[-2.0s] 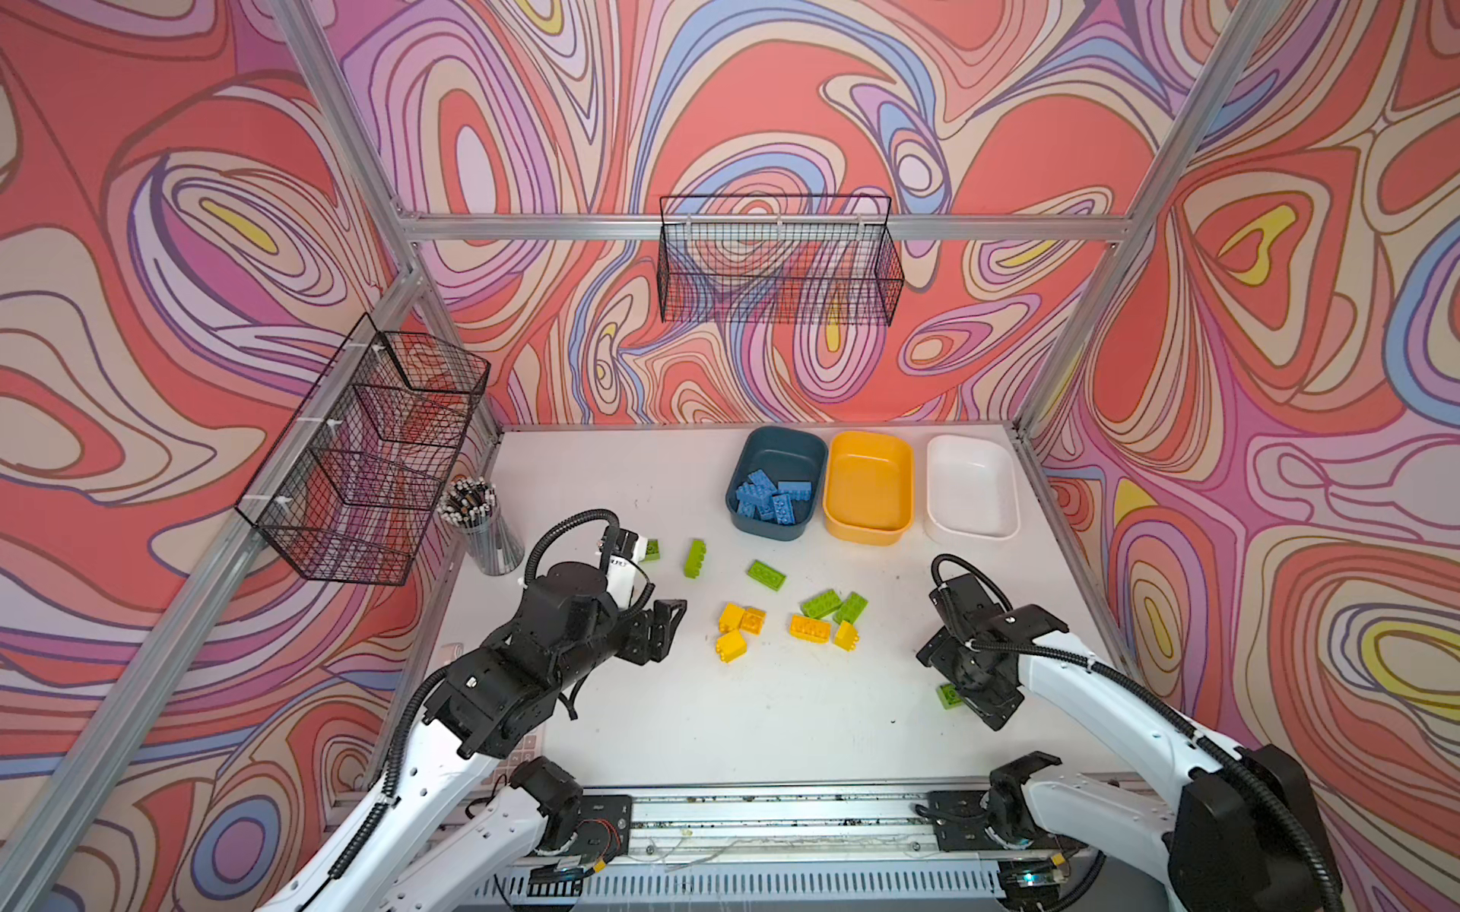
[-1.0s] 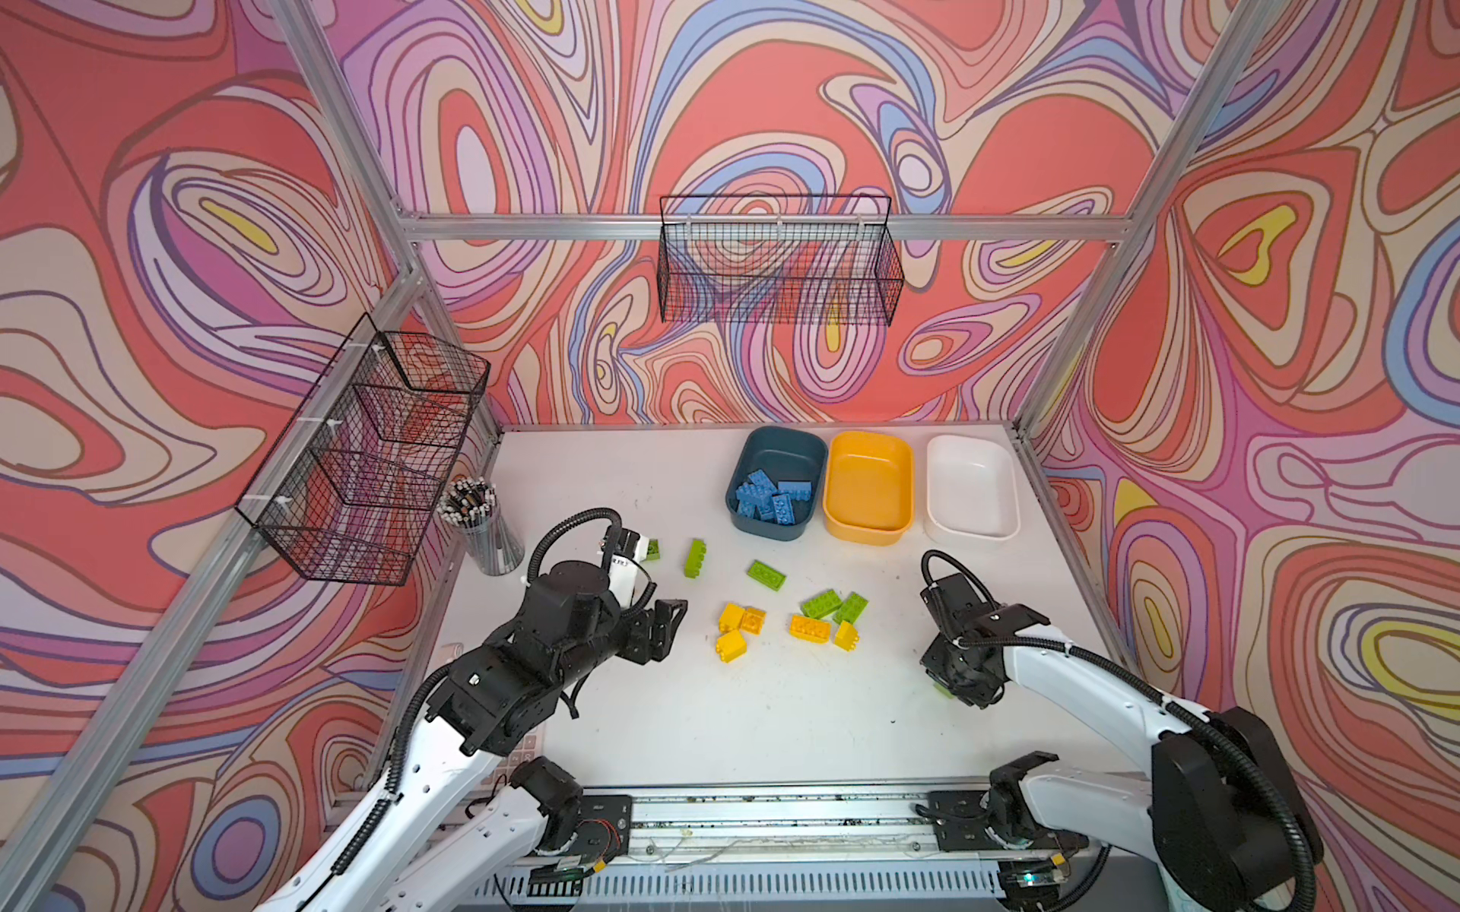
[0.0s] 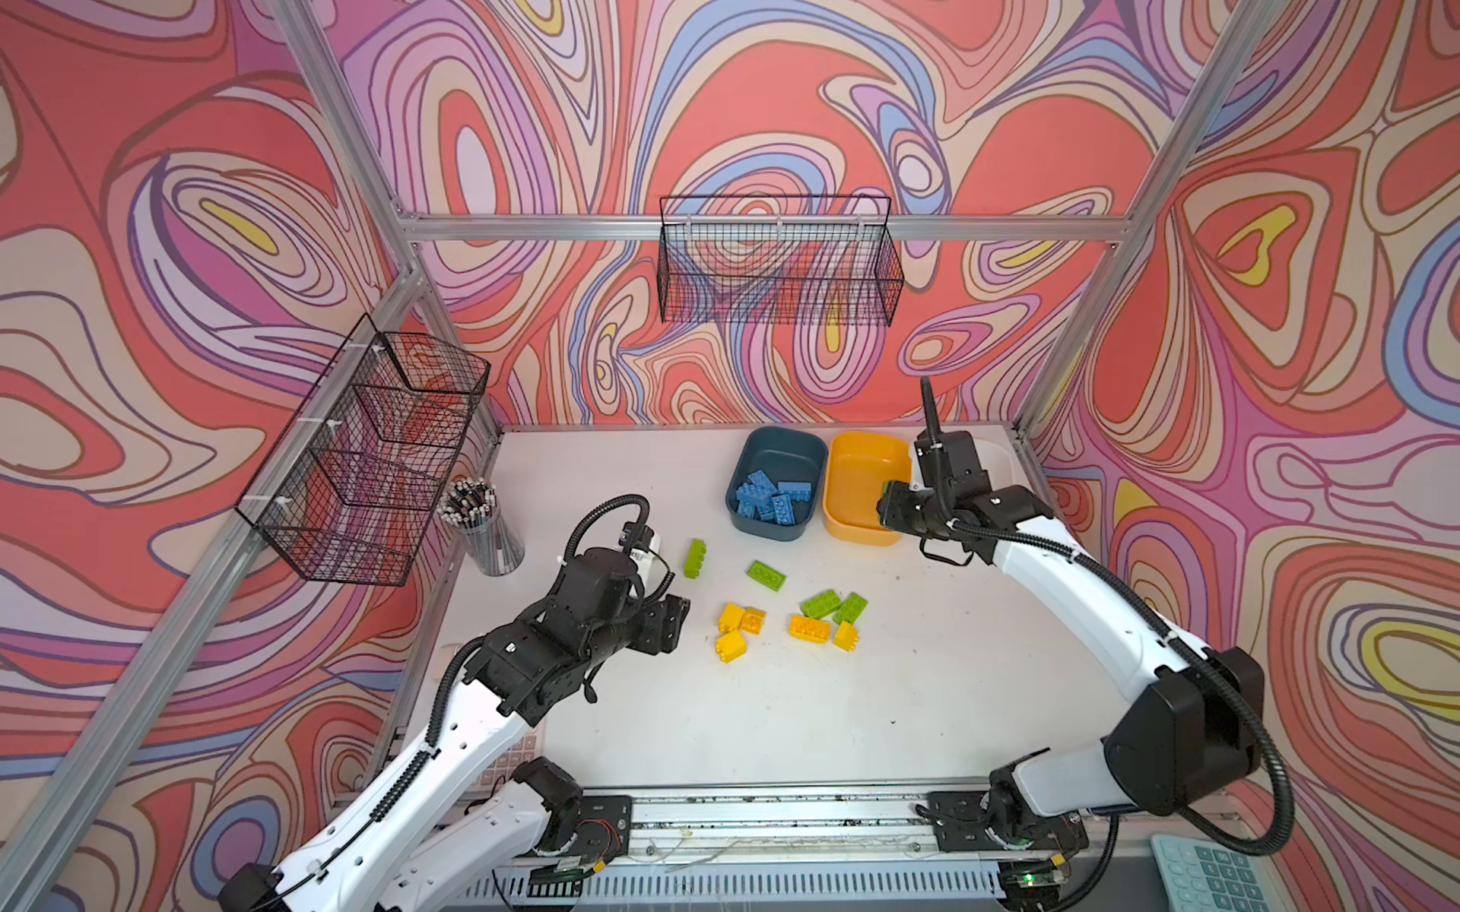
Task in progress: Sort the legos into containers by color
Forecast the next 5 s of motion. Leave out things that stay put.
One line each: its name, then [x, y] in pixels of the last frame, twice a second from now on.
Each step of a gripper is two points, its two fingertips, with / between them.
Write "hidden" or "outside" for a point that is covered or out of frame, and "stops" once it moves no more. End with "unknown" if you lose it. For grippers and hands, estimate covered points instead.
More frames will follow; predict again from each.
left gripper: [689, 602]/[675, 648] [688, 600]/[677, 645] [691, 595]/[682, 638] [719, 563]/[709, 602] [714, 570]/[682, 568] [708, 568]/[681, 565] [721, 551]/[700, 551] [762, 515]/[746, 522] [803, 480]/[792, 492] [837, 457]/[827, 474] [860, 455]/[847, 473]
right gripper: [881, 506]/[892, 522] [856, 470]/[868, 488] [846, 465]/[865, 488] [874, 474]/[887, 508] [876, 536]/[892, 575] [872, 540]/[891, 579] stops

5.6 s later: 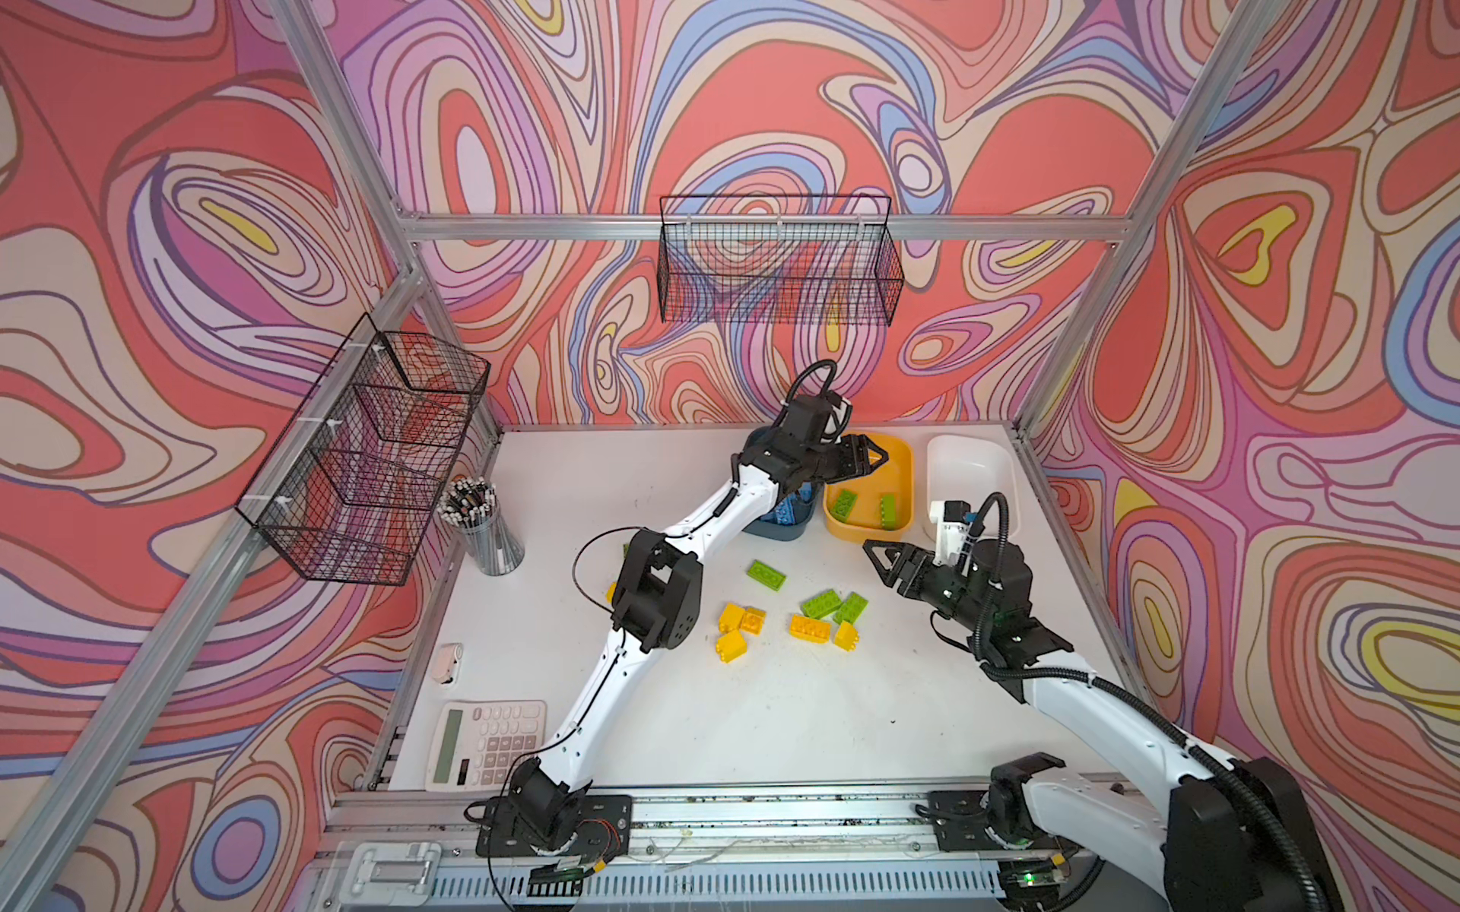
green lego brick: [819, 604] [819, 604] [819, 604] hidden hidden hidden hidden hidden hidden [869, 520] hidden
left gripper: [887, 451]/[871, 472] [807, 468]/[790, 502] [728, 494]/[713, 543] [689, 552]/[673, 602] [689, 552]/[673, 604] [688, 552]/[672, 605] [684, 552]/[668, 606] [682, 552]/[667, 606] [683, 554]/[669, 606] [683, 554]/[671, 603] [668, 545]/[662, 586]
right gripper: [862, 543]/[885, 581] [836, 563]/[853, 596] [811, 582]/[822, 612] [801, 593]/[814, 622] [796, 600]/[810, 627] [794, 592]/[807, 619] [794, 545]/[805, 570] [836, 482]/[842, 505] [847, 473]/[850, 501] [840, 474]/[847, 505] [831, 507]/[846, 541]

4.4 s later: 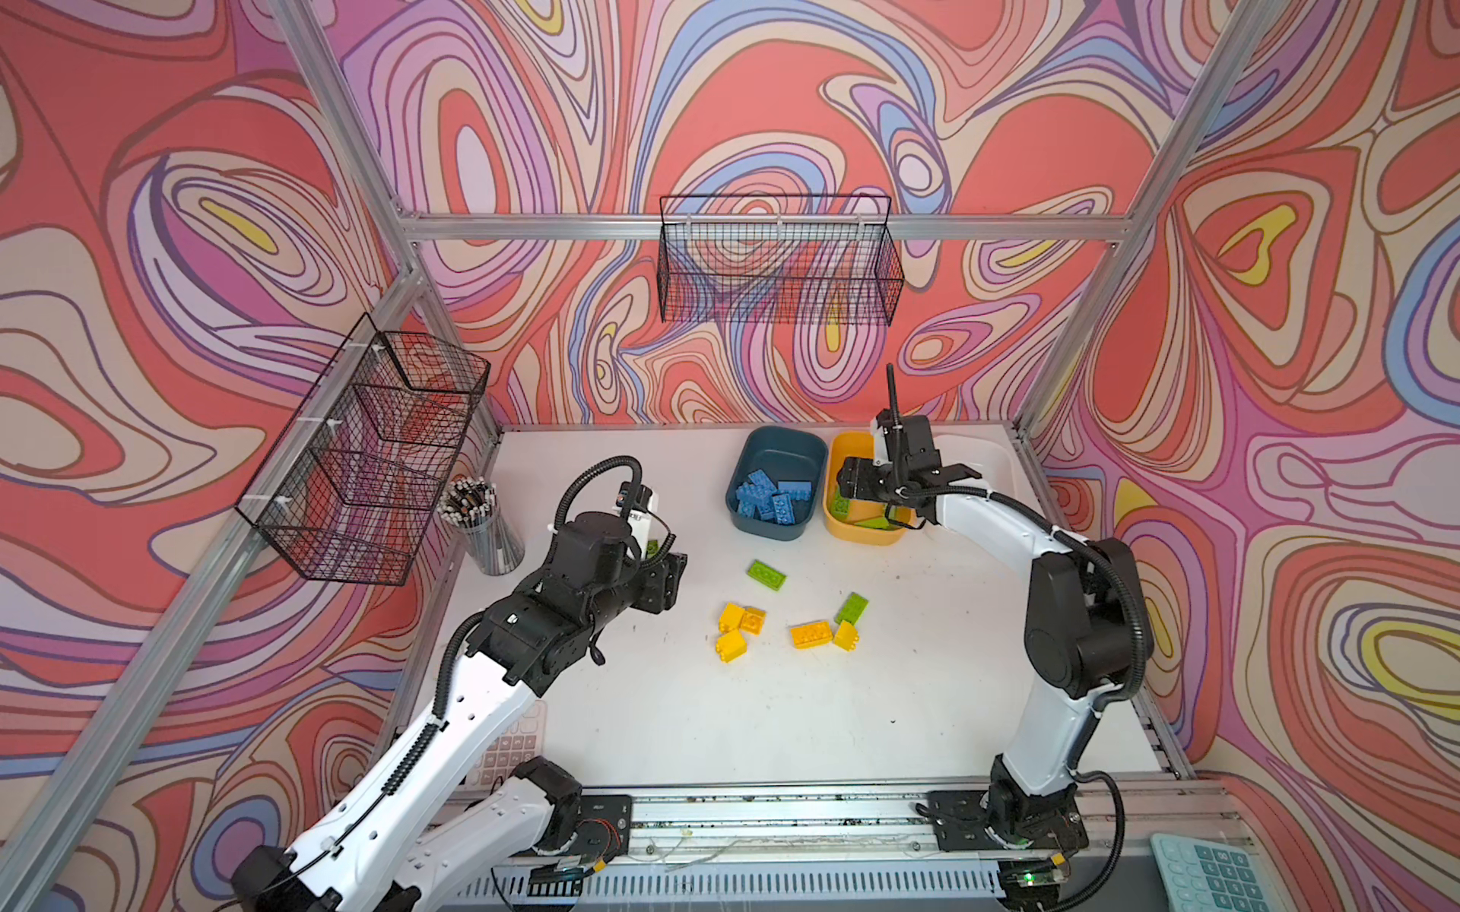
left gripper: [687, 556]/[673, 606] [668, 547]/[662, 591] [665, 534]/[662, 570] [672, 554]/[640, 561] [659, 563]/[627, 563] [655, 556]/[630, 559] [653, 554]/[630, 559] [729, 517]/[711, 527] [805, 480]/[791, 496] [861, 467]/[847, 485] [882, 465]/[866, 482]
right gripper: [842, 470]/[846, 499] [835, 492]/[849, 527] [814, 565]/[835, 601] [808, 575]/[830, 611] [808, 575]/[830, 611] [808, 575]/[830, 611] [808, 575]/[830, 611] [824, 578]/[848, 618] [840, 582]/[866, 624] stops

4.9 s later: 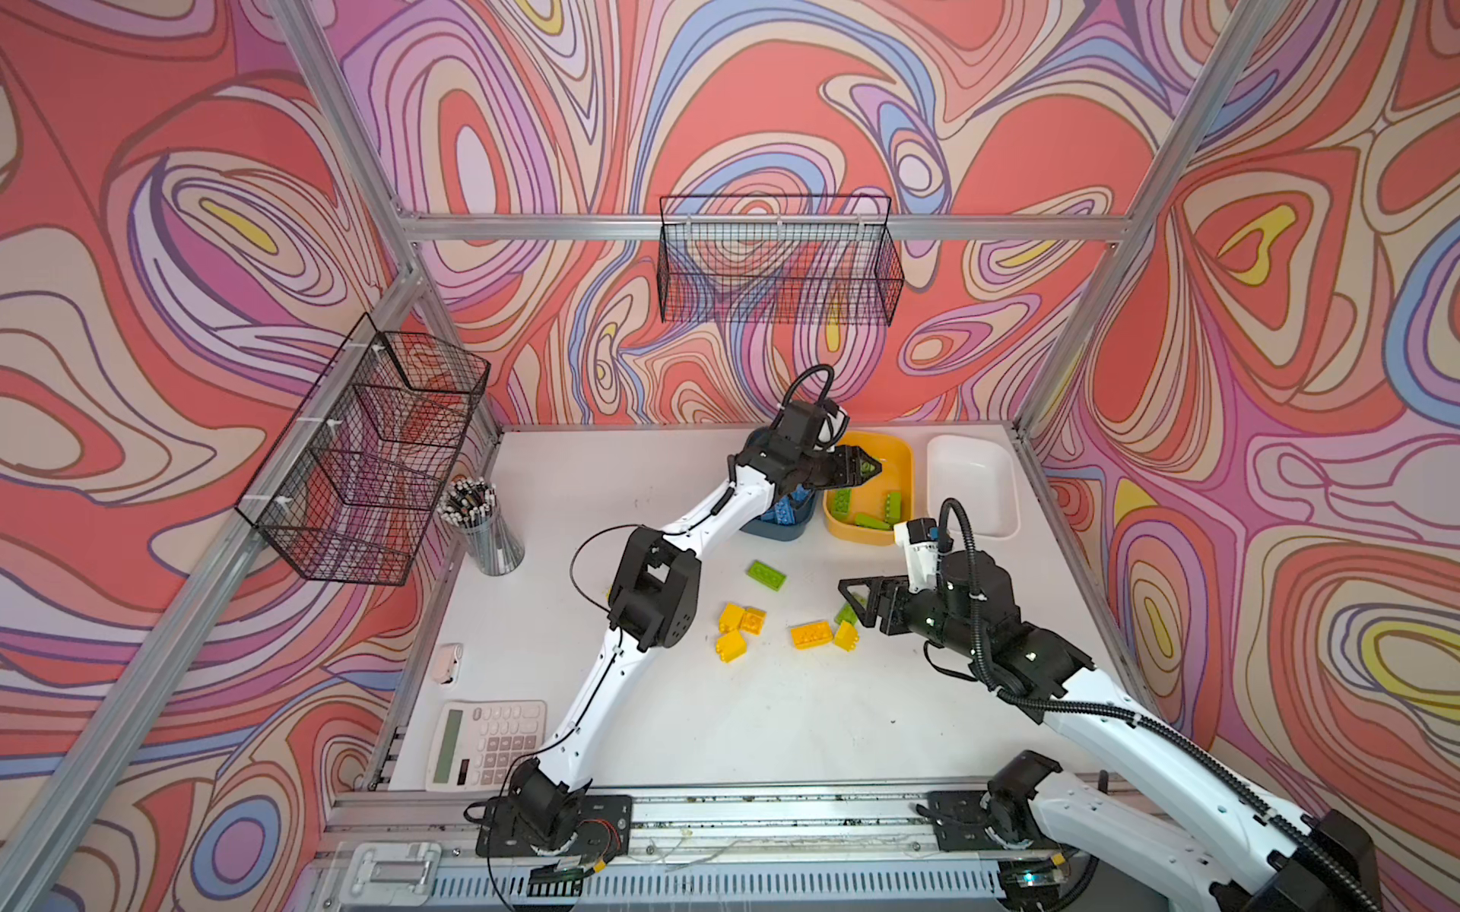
left gripper: [883, 465]/[867, 481] [881, 463]/[865, 483] [814, 458]/[801, 495] [748, 454]/[737, 506] [718, 498]/[704, 554] [694, 534]/[678, 593] stops
right gripper: [839, 584]/[867, 625] [837, 581]/[865, 622] [843, 585]/[855, 621] [849, 588]/[846, 620] [844, 588]/[841, 619] [837, 588]/[836, 617] [827, 586]/[829, 614] [833, 588]/[835, 616] [833, 586]/[835, 613] [817, 520]/[819, 543] [858, 465]/[862, 486]

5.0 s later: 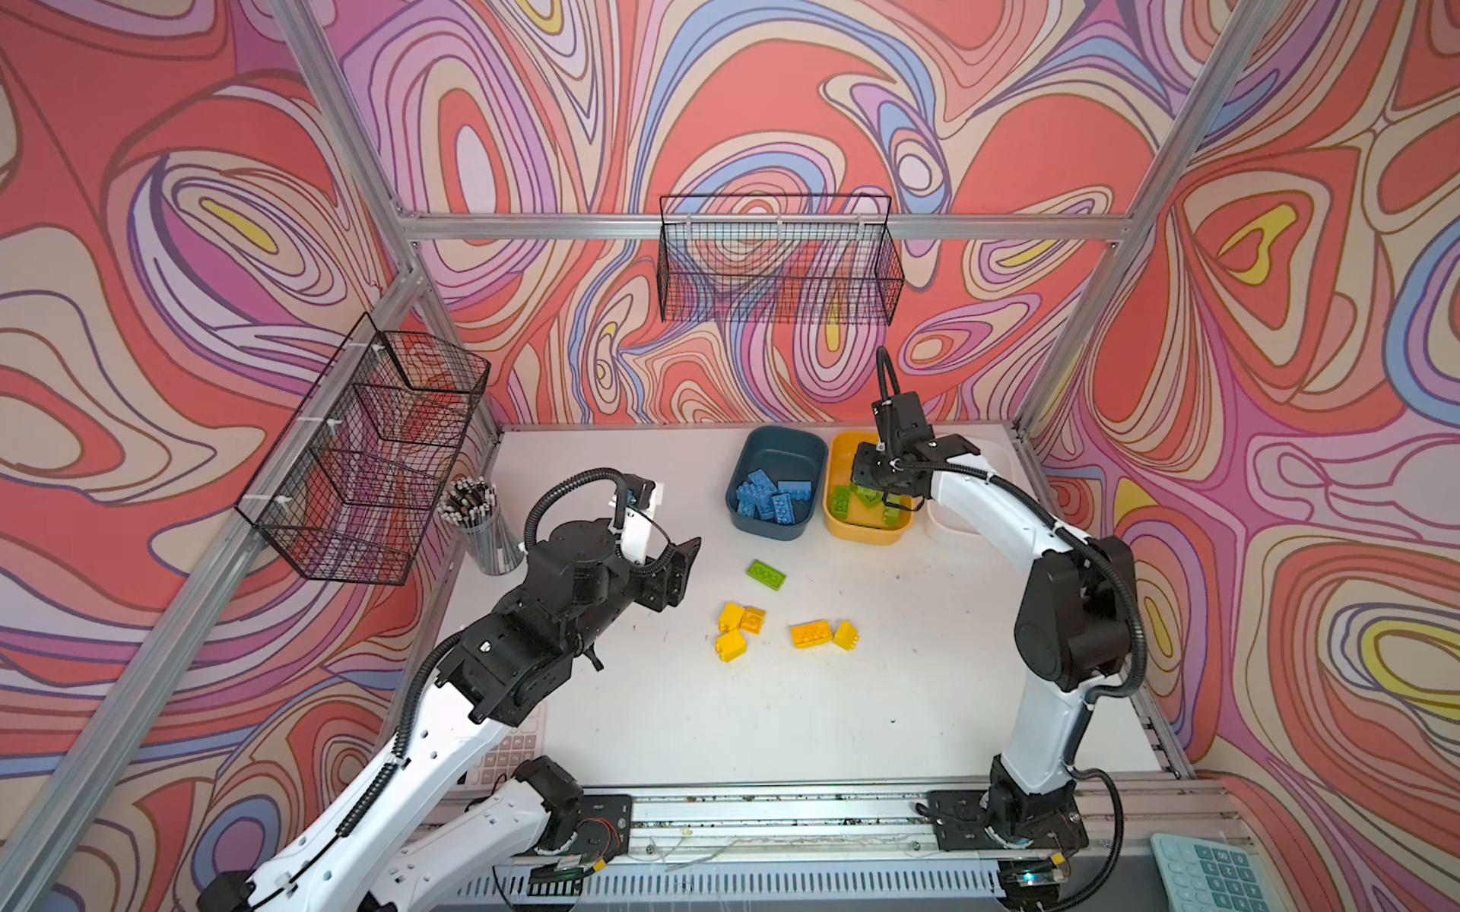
left gripper: [700, 540]/[680, 600] [700, 540]/[682, 600] [712, 545]/[696, 597] [747, 555]/[732, 595] [771, 567]/[756, 600] [789, 572]/[773, 601] [793, 569]/[777, 596] [797, 557]/[782, 581] [827, 501]/[812, 524] [853, 466]/[839, 489] [874, 463]/[861, 487]
right gripper: [858, 465]/[862, 486] [851, 456]/[862, 481] [865, 465]/[876, 492] [874, 533]/[890, 570] [876, 554]/[891, 593] [884, 554]/[895, 593] stops

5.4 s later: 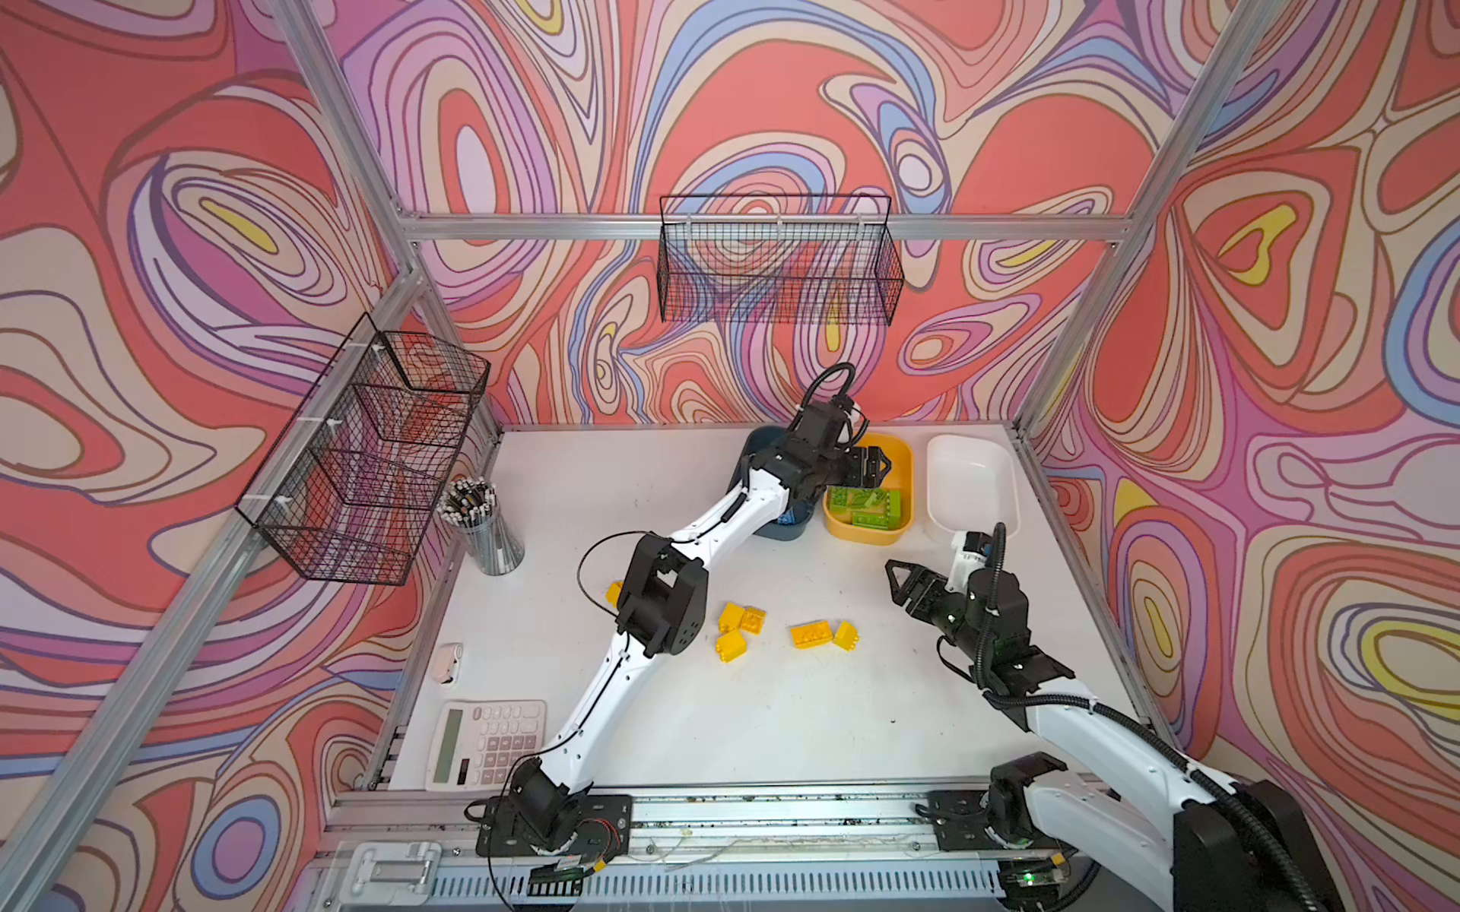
small yellow lego brick: [846, 636] [846, 636] [846, 636] hidden hidden hidden hidden hidden hidden hidden [954, 495]
left gripper: [892, 461]/[878, 486] [839, 470]/[821, 506] [787, 479]/[764, 527] [758, 516]/[736, 568] [729, 554]/[708, 609] [709, 579]/[689, 638] [709, 584]/[687, 641] [703, 588]/[682, 645] [696, 593]/[673, 654] [700, 613]/[676, 670] [703, 625]/[678, 679]
right gripper: [885, 563]/[897, 600] [866, 577]/[882, 609] [846, 591]/[867, 618] [837, 606]/[855, 634] [828, 621]/[843, 650] [821, 636]/[835, 666] [830, 636]/[835, 666] [828, 632]/[833, 661] [826, 581]/[830, 609] [901, 519]/[912, 540] [947, 481]/[960, 499]

